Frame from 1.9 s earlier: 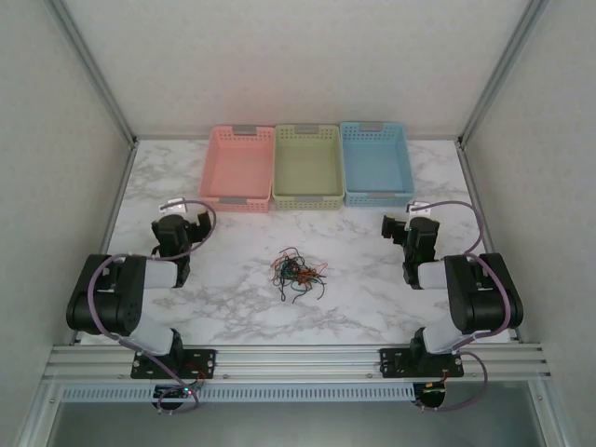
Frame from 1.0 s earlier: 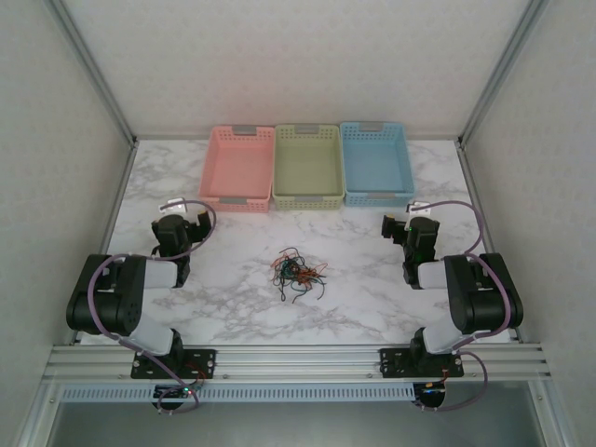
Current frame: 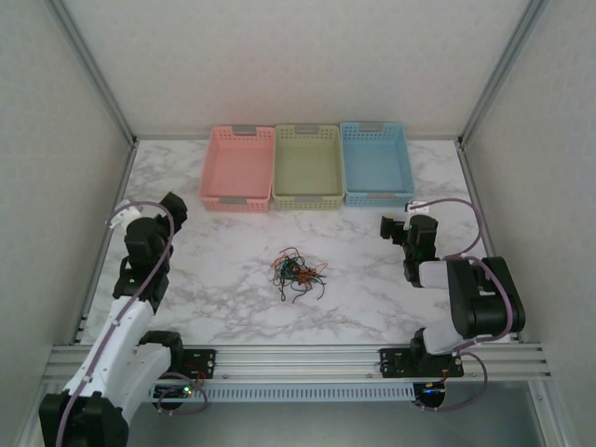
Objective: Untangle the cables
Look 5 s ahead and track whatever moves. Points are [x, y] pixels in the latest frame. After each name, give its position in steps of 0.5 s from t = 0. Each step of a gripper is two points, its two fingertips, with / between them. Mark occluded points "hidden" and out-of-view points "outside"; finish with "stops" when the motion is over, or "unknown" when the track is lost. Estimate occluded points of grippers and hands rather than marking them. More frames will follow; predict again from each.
robot's left gripper: [139, 220]/[162, 196] [153, 226]/[182, 207] [157, 240]/[190, 228] stops
robot's right gripper: [388, 215]/[419, 218] [395, 193]/[424, 205] [341, 244]/[357, 251] [322, 276]/[337, 282] [311, 246]/[325, 250] [312, 258]/[327, 260] [308, 262]/[325, 262] [313, 266]/[327, 265] [312, 255]/[332, 246] [324, 277]/[335, 257] [320, 277]/[328, 257]

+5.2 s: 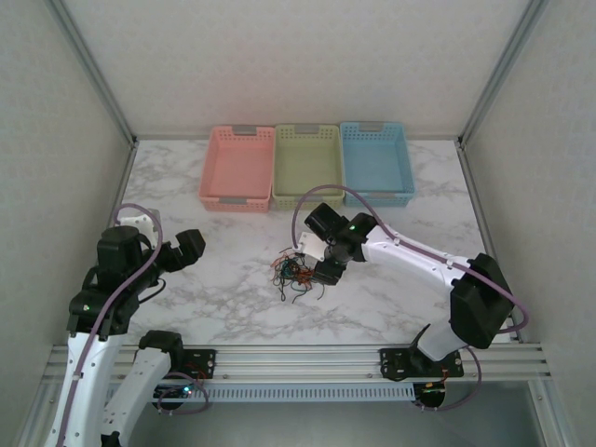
red cable: [305, 273] [305, 273] [306, 264] [303, 249] [303, 241] [311, 232] [322, 223] [332, 224] [341, 226] [353, 228] [365, 230]
red cable: [290, 268] [290, 268] [292, 270] [294, 271] [294, 271] [296, 271] [303, 270] [311, 267] [320, 265] stops
black cable: [299, 274] [299, 274] [302, 272] [304, 270] [304, 270] [305, 269] [314, 264] [319, 259] stops
green cable: [292, 276] [292, 276] [295, 276] [297, 277] [297, 277] [299, 277] [303, 277] [312, 276] [321, 276] [321, 278] [318, 280]
robot's left gripper: [159, 244]/[192, 232] [159, 244]/[192, 232] [159, 244]/[192, 232] [181, 238]/[207, 227] [235, 242]/[257, 241] [268, 240]/[290, 246] [262, 232]/[284, 240] [266, 243]/[288, 250] [280, 258]/[305, 266] [298, 242]/[324, 253] [303, 241]/[328, 252]
robot's right gripper: [319, 275]/[325, 257] [318, 271]/[320, 267] [312, 248]/[312, 248] [302, 227]/[302, 227] [308, 220]/[308, 220] [319, 204]/[320, 204] [332, 165]/[332, 165] [330, 171]/[331, 171] [364, 196]/[364, 196] [415, 208]/[416, 208] [417, 209]/[418, 210]

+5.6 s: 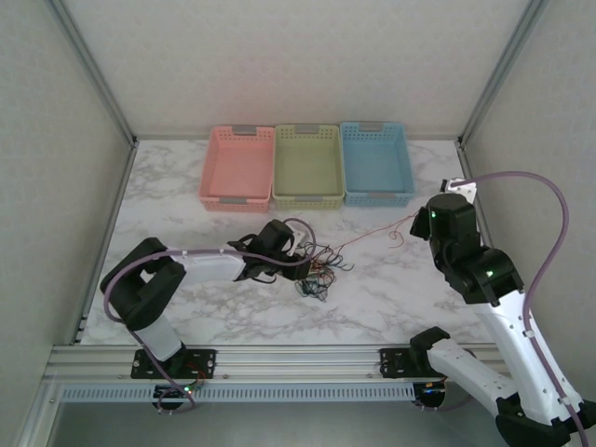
red cable: [380, 233] [386, 225] [386, 223] [379, 217] [369, 206] [372, 169] [379, 147] [380, 154] [379, 167] stops
red cable: [315, 268] [287, 271] [275, 273] stops
black cable: [322, 260] [298, 263] [288, 264] stops
green cable: [314, 283] [284, 284] [272, 285] [270, 286] stops
robot's left gripper: [299, 260]/[307, 263] [275, 256]/[280, 258] [253, 256]/[258, 257] stops
robot's right gripper: [431, 204]/[432, 205] [449, 188]/[450, 188] [459, 181]/[459, 181] [448, 171]/[449, 171] [409, 168]/[409, 168] [397, 123]/[397, 123] [408, 70]/[408, 71] [405, 72]/[405, 72] [390, 116]/[390, 116] [374, 151]/[388, 153] [373, 148]/[393, 153]

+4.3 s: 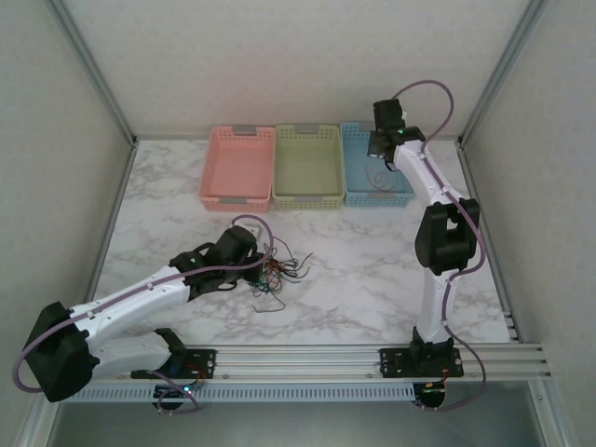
robot's right gripper: [384, 145]/[385, 145] [368, 152]/[388, 156] [379, 147]/[397, 152] [378, 138]/[393, 142] [380, 150]/[392, 153] [382, 159]/[382, 159] [378, 153]/[390, 157] [380, 165]/[394, 168] [381, 174]/[386, 176] [377, 186]/[378, 186] [371, 167]/[380, 171]

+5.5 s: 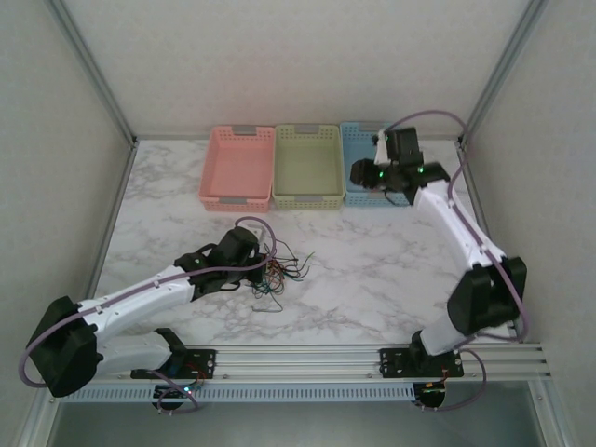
red cable: [272, 272] [271, 272] [269, 272] [268, 266] [266, 262] [267, 261] [267, 260] [267, 257] [269, 258] [275, 257] [284, 255]
black cable: [286, 264] [284, 264] [282, 264] [283, 264] [283, 264] [284, 264] [284, 264] [283, 264] [285, 265] [294, 260] [313, 247]
green cable: [265, 287] [265, 287] [265, 288] [267, 282] [263, 275] [264, 275] [263, 275] [262, 276] [264, 277] [272, 272] [290, 259]
robot's left gripper: [260, 256]/[261, 256] [257, 262]/[259, 262] [254, 261]/[258, 262] [253, 262]/[257, 263] [242, 262]/[254, 262] [237, 258]/[256, 257] [241, 264]/[260, 263] [242, 264]/[261, 263] [245, 266]/[263, 264] [254, 268]/[260, 267] [252, 263]/[253, 263]
robot's right gripper: [352, 172]/[364, 174] [307, 252]/[315, 250] [278, 249]/[288, 247] [273, 256]/[280, 254] [277, 251]/[282, 249] [282, 250]/[293, 247] [285, 258]/[291, 256] [287, 251]/[287, 251] [291, 256]/[291, 256] [292, 257]/[292, 257] [313, 238]/[314, 238]

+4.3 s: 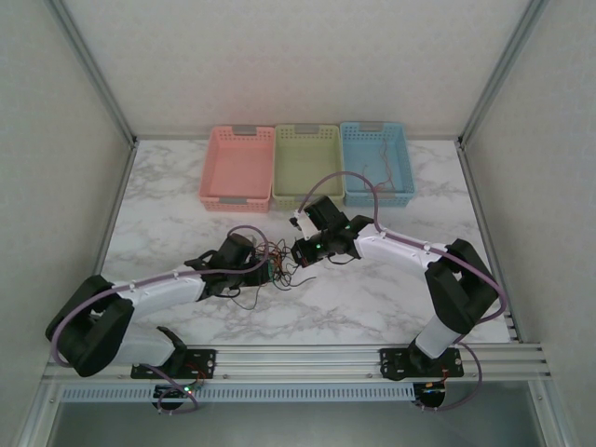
red cable: [271, 258] [280, 256] [284, 252] [266, 241] [248, 232] [281, 247] [314, 264] [294, 274] [277, 281] [274, 281] [271, 281]
black cable: [286, 265] [306, 252] [323, 240] [334, 237] [342, 235] [343, 239] [340, 243] [315, 255] [294, 263] [291, 262] [288, 262]
green cable: [264, 277] [283, 264] [299, 252] [310, 245] [319, 242] [321, 245] [319, 249] [296, 264] [278, 277] [274, 278] [271, 278]
robot's left gripper: [250, 268]/[263, 267] [257, 266]/[257, 266] [241, 261]/[241, 261] [213, 243]/[213, 243] [169, 225]/[169, 224] [123, 218]/[124, 218] [176, 223]/[180, 223] [246, 244]/[266, 242] [270, 251]/[289, 249] [282, 256]/[288, 255] [265, 248]/[266, 248]
robot's right gripper: [291, 256]/[292, 256] [298, 251]/[298, 251] [342, 225]/[343, 225] [363, 224]/[364, 224] [370, 232]/[370, 232] [377, 235]/[377, 235] [358, 229]/[359, 229] [313, 241]/[313, 240] [305, 241]/[305, 241] [304, 241]/[305, 241] [317, 236]/[317, 236]

